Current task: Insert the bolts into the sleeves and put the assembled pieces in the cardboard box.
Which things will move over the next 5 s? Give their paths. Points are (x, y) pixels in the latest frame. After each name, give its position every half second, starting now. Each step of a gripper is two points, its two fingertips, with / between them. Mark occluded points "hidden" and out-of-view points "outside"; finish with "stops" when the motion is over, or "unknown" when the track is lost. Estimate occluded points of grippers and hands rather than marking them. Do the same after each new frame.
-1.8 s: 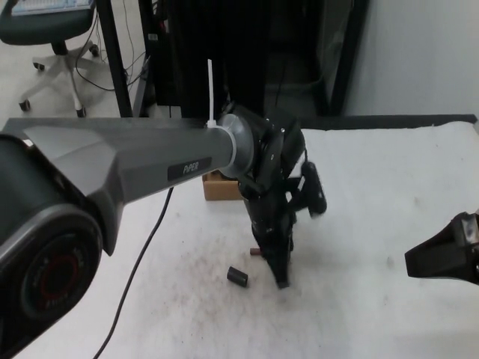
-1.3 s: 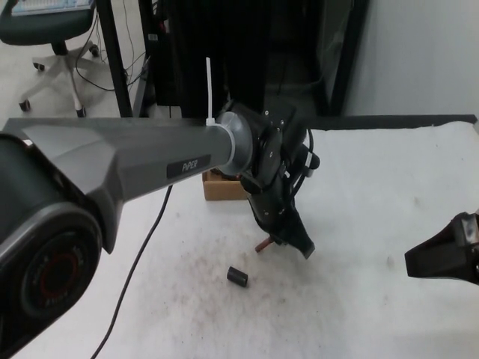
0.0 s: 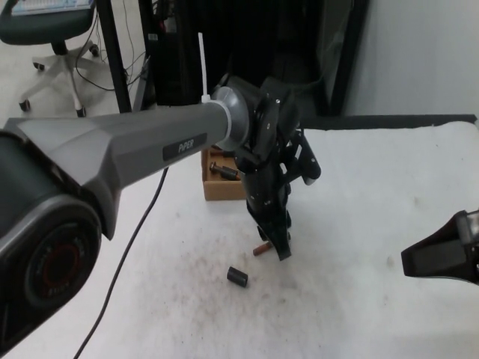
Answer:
rusty bolt: (269, 245) (268, 245) (268, 245) (268, 245) (267, 241) (247, 218) (201, 164) (161, 156) (136, 159) (129, 161) (129, 172)
left gripper: (285, 257)/(271, 230) (284, 260)/(269, 232) (282, 262)/(267, 234) (282, 263)/(267, 234) (284, 260)/(269, 232) (268, 231)/(251, 208) (222, 161)/(203, 149) (180, 163)/(166, 137) (156, 189)/(146, 142) (150, 201)/(140, 147) (149, 214)/(140, 158)
right gripper: (405, 270)/(403, 254) (405, 272)/(404, 256) (405, 273)/(404, 258) (406, 275)/(404, 260) (406, 275)/(404, 260) (401, 267)/(399, 252) (388, 248)/(387, 232) (320, 232)/(319, 217) (266, 234)/(259, 225) (251, 269)/(241, 257) (240, 310)/(233, 290)

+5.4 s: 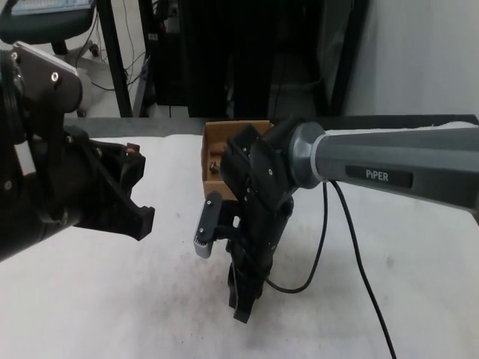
black sleeve: (237, 277) hidden (237, 267) hidden hidden hidden (244, 237) stops
right gripper: (241, 319)/(235, 295) (242, 311)/(238, 274) (239, 305)/(235, 266) (241, 299)/(236, 255) (243, 285)/(240, 241) (245, 267)/(242, 228) (245, 256)/(243, 223) (245, 257)/(241, 229) (249, 260)/(243, 231) (252, 262)/(246, 231) (254, 264)/(248, 231)

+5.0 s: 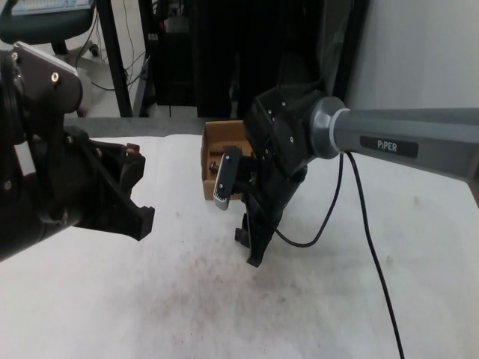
rusty bolt: (129, 179) (129, 179) (129, 179) (129, 179) (129, 179) (129, 179) (129, 179) (144, 154) (181, 92) (214, 43) (224, 48)
black sleeve: (244, 237) (244, 238) (243, 238) (242, 240) (243, 240) (244, 241) (245, 242) (249, 225) (259, 182) (258, 153) (223, 167)
left gripper: (148, 223)/(140, 165) (148, 223)/(140, 165) (148, 223)/(140, 165) (148, 223)/(140, 165) (148, 223)/(140, 165) (148, 223)/(140, 165) (148, 223)/(140, 165) (160, 183)/(152, 137) (190, 83)/(183, 68) (217, 4)/(210, 14) (230, 9)/(223, 21)
right gripper: (254, 264)/(248, 231) (254, 268)/(248, 237) (250, 271)/(245, 239) (244, 272)/(239, 236) (244, 271)/(240, 236) (245, 272)/(241, 237) (249, 273)/(243, 238) (251, 253)/(247, 221) (257, 201)/(255, 176) (252, 165)/(253, 145) (216, 185)/(217, 161)

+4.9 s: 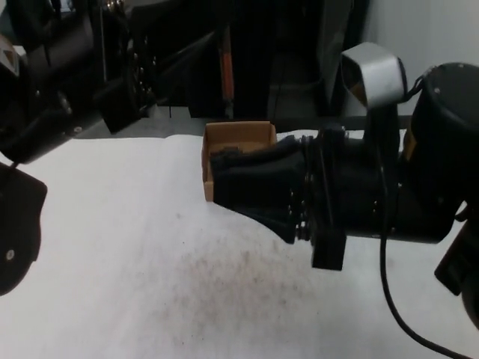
rusty bolt: (225, 48) (224, 47) (224, 47) (224, 48) (224, 50) (224, 49) (227, 58) (229, 72) (233, 95) (252, 96) (250, 99)
black sleeve: (224, 171) (219, 152) (229, 141) (234, 121) (234, 118) (231, 112) (232, 107) (233, 105) (234, 102) (251, 82) (249, 91)
left gripper: (230, 9)/(223, 21) (229, 9)/(222, 21) (229, 9)/(222, 21) (229, 10)/(222, 22) (229, 12)/(223, 24) (228, 9)/(222, 21) (232, 17)/(225, 29) (234, 28)/(227, 39) (233, 22)/(222, 34) (196, 3)/(182, 19) (169, 138)/(146, 128)
right gripper: (216, 188)/(218, 165) (213, 172)/(214, 148) (224, 160)/(226, 136) (228, 140)/(230, 116) (227, 137)/(229, 114) (225, 130)/(228, 107) (225, 125)/(228, 103) (226, 123)/(229, 101) (227, 120)/(230, 98) (244, 95)/(246, 78) (244, 98)/(248, 86)

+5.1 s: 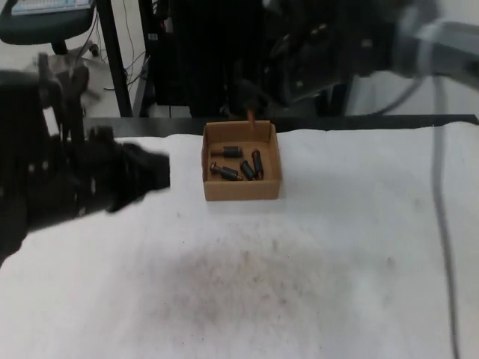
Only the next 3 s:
rusty bolt: (248, 102) (238, 124) (241, 134) (243, 143) (245, 153) stops
black sleeve: (246, 96) (237, 119) (239, 130) (242, 142) (244, 153) stops
left gripper: (166, 172)/(141, 156) (160, 212)/(156, 199) (139, 201)/(126, 182) (118, 189)/(96, 165) (97, 178)/(66, 147) (84, 264)/(66, 244) (70, 350)/(66, 340)
right gripper: (242, 102)/(247, 91) (232, 123)/(242, 114) (261, 115)/(269, 101) (289, 108)/(296, 88) (318, 101)/(323, 75) (385, 229)/(388, 197) (451, 357)/(454, 320)

